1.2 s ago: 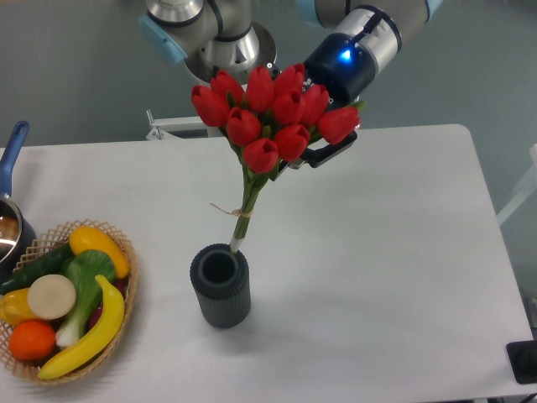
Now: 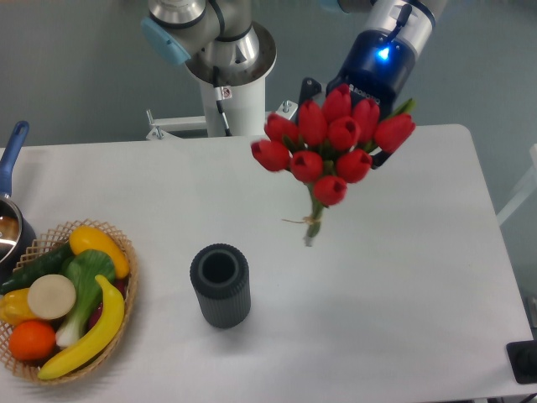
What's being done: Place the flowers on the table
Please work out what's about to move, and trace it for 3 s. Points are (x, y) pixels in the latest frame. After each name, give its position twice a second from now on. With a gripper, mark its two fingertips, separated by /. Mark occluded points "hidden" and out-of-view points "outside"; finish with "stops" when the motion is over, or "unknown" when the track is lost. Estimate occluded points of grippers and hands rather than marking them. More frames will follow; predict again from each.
red tulip bouquet: (329, 157) (331, 181) (333, 204) (334, 222) (330, 220) (326, 217) (317, 226)
black robot gripper: (314, 168)/(334, 179) (326, 186)/(345, 197) (337, 204)/(355, 216) (346, 217)/(362, 230) (341, 215)/(355, 227) (337, 213)/(348, 225) (327, 219)/(341, 233)

